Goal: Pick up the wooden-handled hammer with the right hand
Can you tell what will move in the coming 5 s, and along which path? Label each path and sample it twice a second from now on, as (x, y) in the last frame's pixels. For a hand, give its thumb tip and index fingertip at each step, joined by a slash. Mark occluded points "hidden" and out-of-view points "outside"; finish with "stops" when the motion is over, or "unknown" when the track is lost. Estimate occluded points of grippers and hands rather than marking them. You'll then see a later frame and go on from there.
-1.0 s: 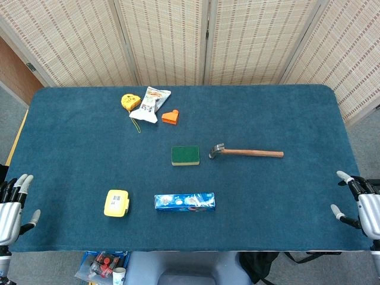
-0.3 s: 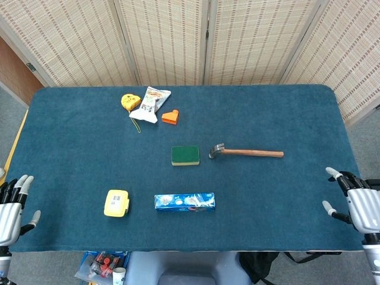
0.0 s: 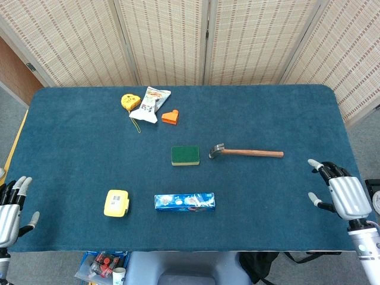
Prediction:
wooden-handled hammer: (245, 152) (245, 152) (245, 152) (245, 152) (245, 152) (245, 152) (245, 152) (248, 152) (254, 148) (262, 148) (265, 151)
left robot hand: (37, 213)/(30, 178) (36, 215)/(28, 180) (34, 216)/(26, 182) (31, 217)/(22, 182) (28, 218)/(18, 183) stops
right robot hand: (310, 194)/(309, 161) (271, 175)/(264, 144) (251, 161)/(245, 140) (237, 159)/(233, 143) (231, 158)/(227, 145) (229, 156)/(226, 147) (229, 155)/(226, 148) (229, 154)/(227, 148) (233, 152)/(230, 145) (239, 151)/(236, 144) (242, 153)/(239, 146)

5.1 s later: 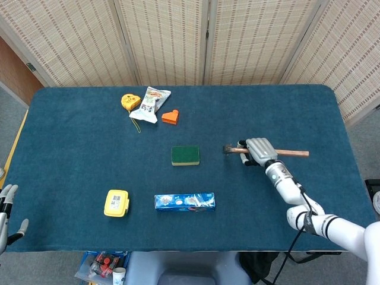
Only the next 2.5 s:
wooden-handled hammer: (265, 151) (251, 154) (230, 153) (230, 151) (240, 149) (245, 157)
right robot hand: (242, 154)/(239, 147) (229, 157)/(226, 149) (209, 156)/(205, 148) (209, 152)/(206, 145) (218, 148)/(216, 141) (231, 151)/(231, 126)

